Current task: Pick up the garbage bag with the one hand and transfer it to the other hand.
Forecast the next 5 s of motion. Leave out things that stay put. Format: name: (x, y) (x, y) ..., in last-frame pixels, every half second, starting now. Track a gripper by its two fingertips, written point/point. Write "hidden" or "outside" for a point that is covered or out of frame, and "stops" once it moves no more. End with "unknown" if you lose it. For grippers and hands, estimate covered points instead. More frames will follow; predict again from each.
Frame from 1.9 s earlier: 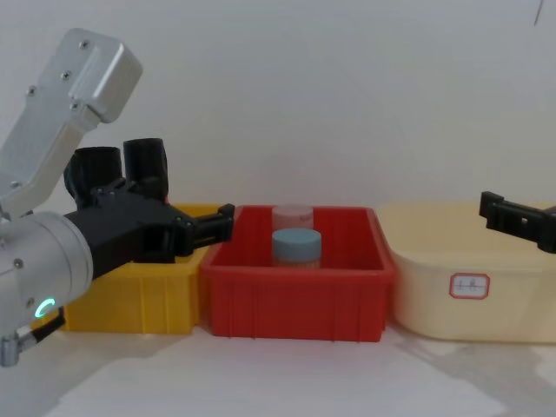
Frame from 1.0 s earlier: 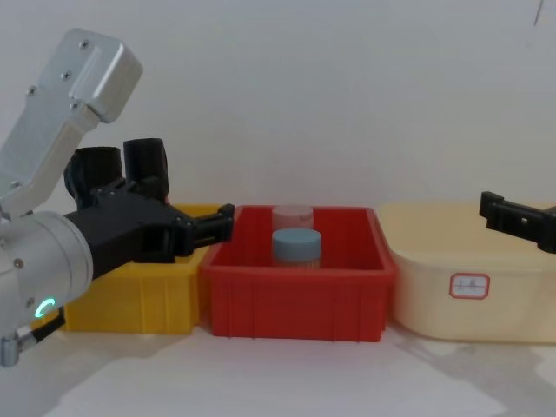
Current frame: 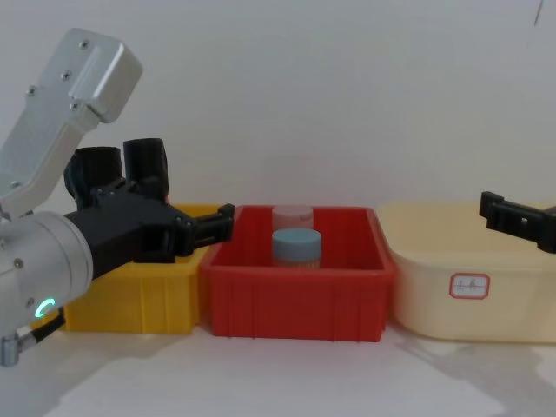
black garbage bag roll: (100, 225) (100, 225) (100, 225) (100, 225) (100, 225) (100, 225) (100, 225) (100, 222) (101, 208) (108, 129) (158, 69)
robot's left gripper: (159, 180)/(230, 209) (156, 181)/(227, 211) (119, 185)/(192, 215) (50, 169)/(127, 193) (25, 166)/(102, 185) (41, 175)/(115, 190) (60, 169)/(131, 183) (88, 175)/(135, 183) (98, 155)/(127, 159) (102, 73)/(129, 77) (149, 2)/(177, 4)

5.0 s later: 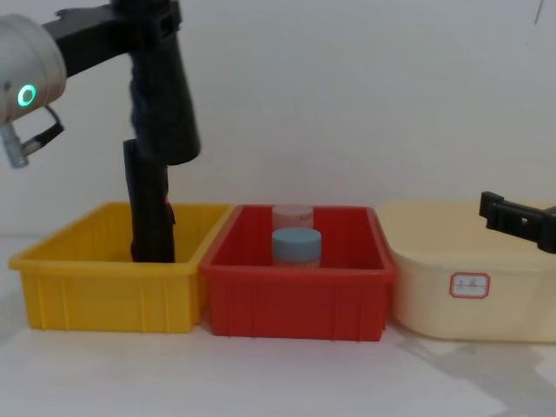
black garbage bag roll: (158, 69) (241, 61) (299, 89) (357, 117) (403, 140) (401, 138) stops
robot's left gripper: (149, 2)/(177, 4) outside (345, 30)/(376, 27) (407, 66)/(440, 62) (399, 66)/(432, 62) (396, 65)/(429, 61) stops
robot's right gripper: (482, 206)/outside (482, 207)/outside (482, 207)/outside (482, 207)/outside (482, 207)/outside (471, 224)/(544, 204) (470, 226)/(534, 203) (457, 203)/(516, 182) (429, 189)/(486, 169) (422, 194)/(480, 171) (398, 208)/(455, 182)

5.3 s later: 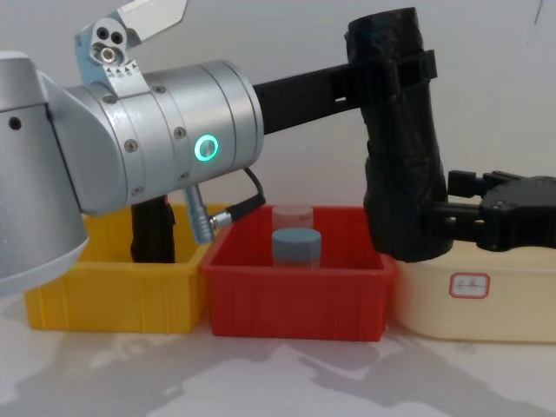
black garbage bag roll: (399, 136) (398, 135) (404, 132) (434, 117) (463, 103) (506, 107) (554, 158) (554, 264) stops
robot's left gripper: (395, 64)/(428, 59) (395, 64)/(428, 59) (395, 64)/(428, 59) (385, 65)/(443, 57) (371, 67)/(458, 55) (371, 67)/(458, 55) (371, 67)/(458, 55) (371, 67)/(458, 55) (335, 64)/(418, 53) (238, 73)/(312, 65) (140, 91)/(212, 87)
robot's right gripper: (389, 210)/(446, 184) (381, 201)/(433, 180) (380, 190)/(414, 178) (377, 178)/(411, 168) (418, 159)/(453, 152) (490, 149)/(527, 144) outside outside (519, 133)/outside (443, 130)/(505, 118) (378, 143)/(434, 131)

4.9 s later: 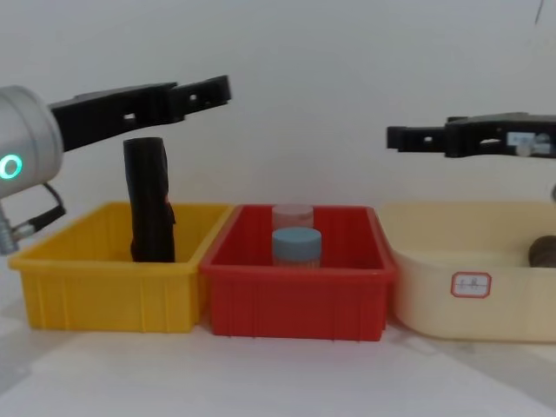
blue-lidded toothpick jar: (296, 272) (296, 272) (296, 272) (296, 272) (296, 272) (297, 272) (300, 270) (297, 252) (349, 187) (431, 197) (474, 261)
robot's left gripper: (153, 88)/(225, 83) (110, 98)/(182, 95) (98, 100)/(170, 97) (94, 101)/(166, 99) stops
robot's right gripper: (389, 140)/(446, 128) (341, 172)/(395, 155) (313, 213)/(362, 189) (298, 226)/(344, 201) (286, 238)/(331, 212) (278, 247)/(322, 222) (275, 253)/(308, 234) (275, 235)/(305, 220) (321, 157)/(352, 143) (420, 137)/(455, 124) (448, 166)/(497, 149)

